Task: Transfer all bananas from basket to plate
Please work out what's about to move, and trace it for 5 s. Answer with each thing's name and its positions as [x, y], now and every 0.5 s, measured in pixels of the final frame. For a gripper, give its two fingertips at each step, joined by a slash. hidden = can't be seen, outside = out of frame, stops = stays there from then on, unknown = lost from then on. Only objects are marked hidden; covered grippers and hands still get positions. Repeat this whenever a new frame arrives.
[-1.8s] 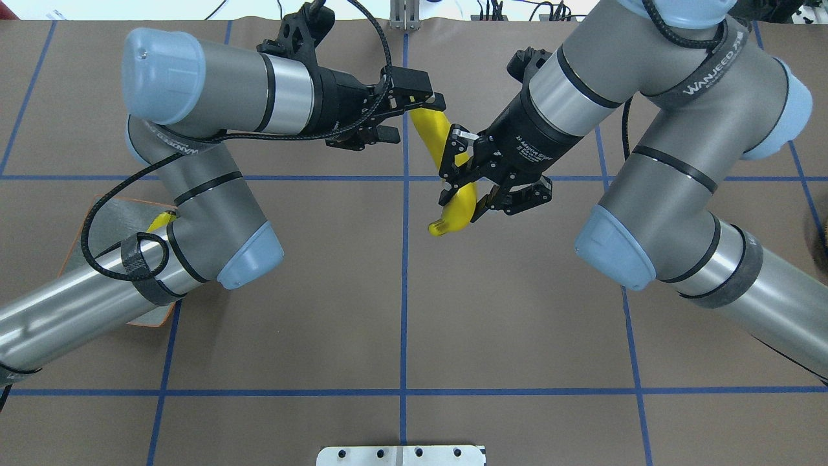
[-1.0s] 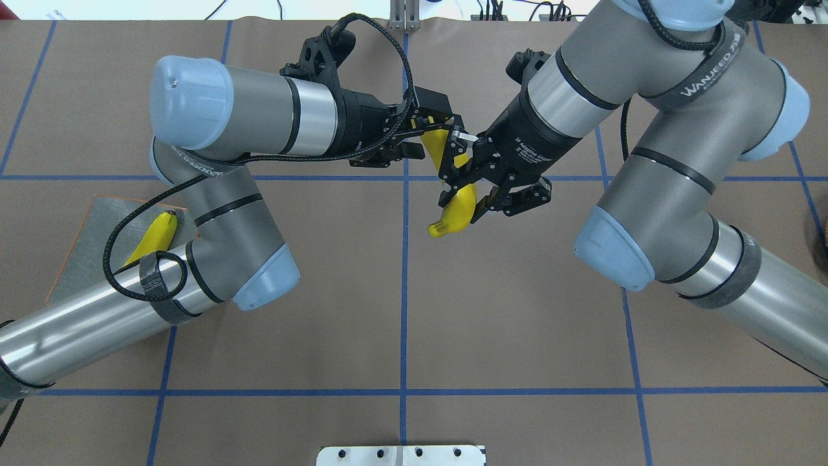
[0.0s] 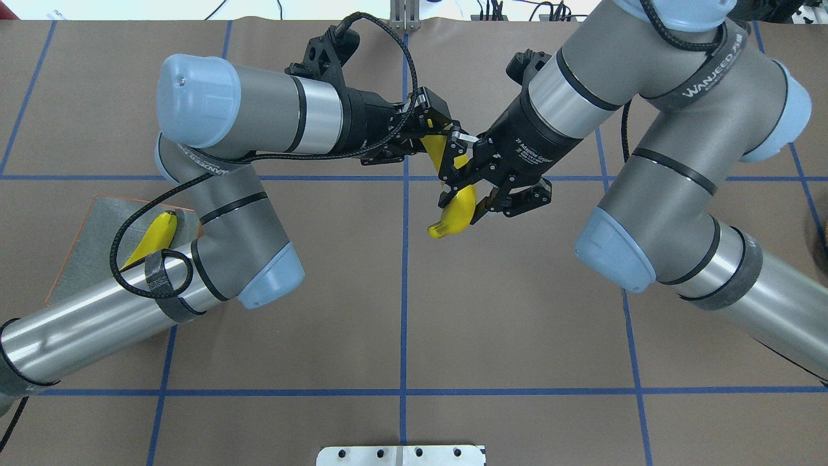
yellow banana: [452, 170] [453, 171] [453, 171] [411, 183] [356, 199] [296, 221] [232, 244] [189, 257] [165, 263] [141, 269] [142, 268]
robot's left gripper: [439, 144]/[460, 128] [441, 142]/[459, 128] [440, 144]/[458, 129] [427, 150]/[444, 136] [358, 177]/[374, 167] [296, 196]/[316, 194] [239, 218]/[259, 221] [188, 231]/[208, 237] [165, 240]/[184, 247] [160, 239]/[179, 247] [158, 240]/[177, 250]
robot's right gripper: [443, 206]/[469, 219] [442, 209]/[469, 223] [433, 191]/[489, 221] [459, 162]/[514, 196] [523, 107]/[575, 143] [580, 107]/[629, 135] [591, 110]/[639, 134] stops

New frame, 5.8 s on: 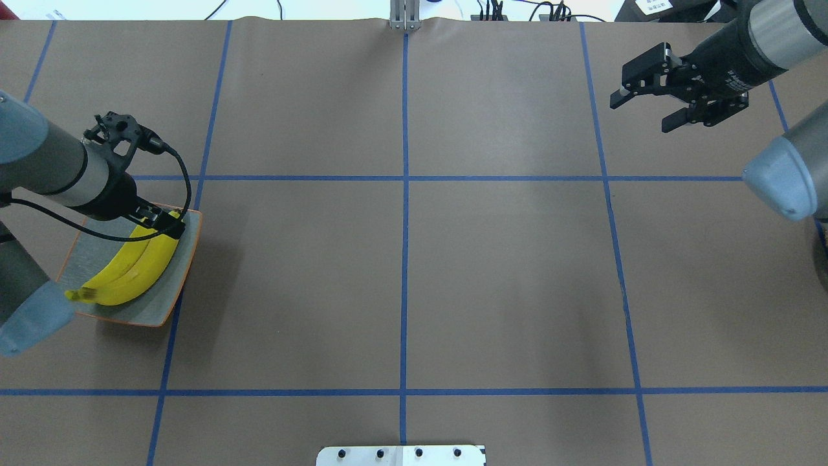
robot's left gripper: [140, 210]/[183, 232] [161, 178]/[208, 197] [167, 175]/[216, 193] [176, 177]/[225, 194] [179, 181]/[228, 198] [187, 192]/[236, 209] [190, 193]/[239, 210] stops
robot's right gripper: [615, 106]/[663, 127] [732, 121]/[779, 126] outside outside outside outside outside outside outside outside outside

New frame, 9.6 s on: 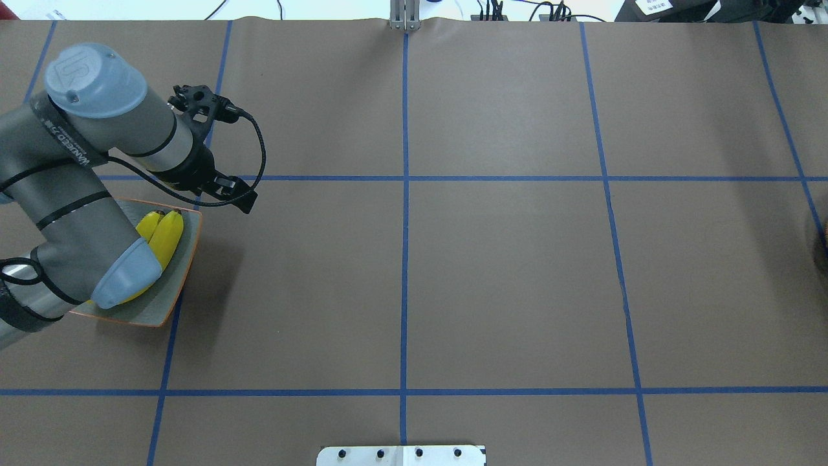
yellow banana: hidden [825, 118] [751, 100] [665, 79] [594, 69] [552, 82] [509, 96] [499, 97] [497, 95] [488, 99] [479, 107]
robot's left gripper: [206, 192]/[250, 208] [208, 190]/[252, 206] [223, 185]/[272, 190] [255, 176]/[305, 160] [288, 163]/[330, 130] [323, 132]/[353, 86] [343, 114]/[365, 60] [359, 117]/[377, 61] [365, 125]/[383, 71] [367, 132]/[386, 80] [390, 139]/[410, 87]
robot's right gripper: outside outside [807, 18]/outside [700, 28]/[719, 46] [610, 56]/[625, 77] [568, 76]/[579, 100] [528, 89]/[539, 113] [518, 91]/[528, 115] [520, 91]/[531, 114] [507, 92]/[522, 112] [499, 99]/[515, 118]

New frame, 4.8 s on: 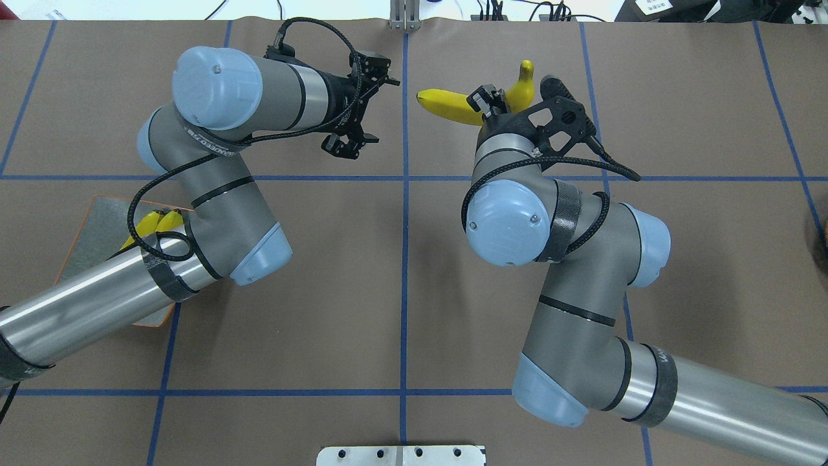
yellow banana: [480, 105] [479, 108] [479, 109] [479, 108] [480, 107] [481, 107] [481, 107] [481, 107] [478, 110] [460, 95] [438, 79]
robot's left gripper: [378, 136]/[397, 84] [405, 141]/[424, 87] [432, 135]/[445, 80] [441, 126]/[451, 71] [449, 125]/[457, 70] [450, 131]/[458, 77] [457, 123]/[461, 97] [458, 124]/[462, 98] [455, 125]/[459, 99] [439, 114]/[443, 89] [411, 93]/[414, 68]
robot's right gripper: [500, 97]/[516, 116] [498, 101]/[515, 120] [498, 101]/[515, 120] [498, 99]/[515, 117] [499, 99]/[516, 118] [500, 98]/[517, 117] [501, 99]/[518, 118] [490, 89]/[522, 127] [488, 85]/[524, 128] [499, 82]/[534, 125] [519, 87]/[558, 130]

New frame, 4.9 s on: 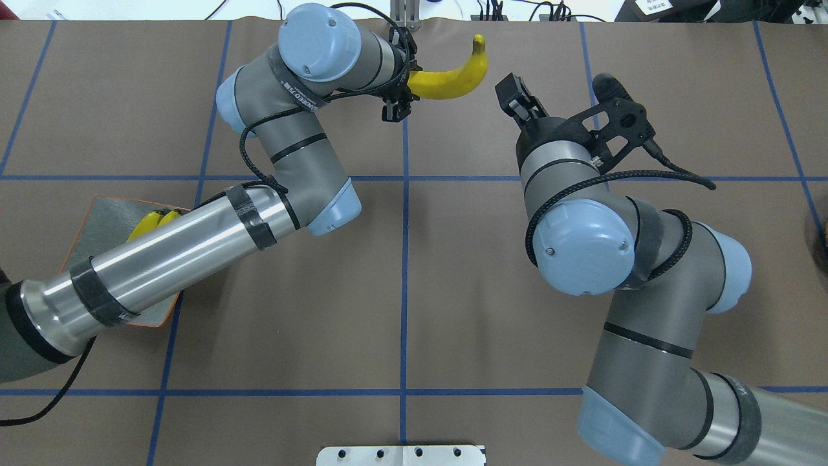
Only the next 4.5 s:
yellow banana: [442, 80] [411, 75] [356, 89] [261, 107] [168, 143] [112, 181] [95, 201] [88, 212] [90, 223] [116, 238]
robot's left gripper: [415, 96]/[418, 71] [384, 82]/[391, 59] [340, 87]/[354, 68] [257, 101]/[275, 89] [174, 129]/[192, 127] [125, 164]/[141, 171] [116, 179]/[129, 188] [112, 188]/[125, 198] [113, 199]/[127, 207] [119, 203]/[144, 216]
robot's right gripper: [517, 86]/[555, 129] [540, 71]/[583, 113] [599, 42]/[649, 76] [652, 60]/[707, 78] [672, 79]/[727, 92] [685, 89]/[739, 99] [688, 92]/[741, 101] stops

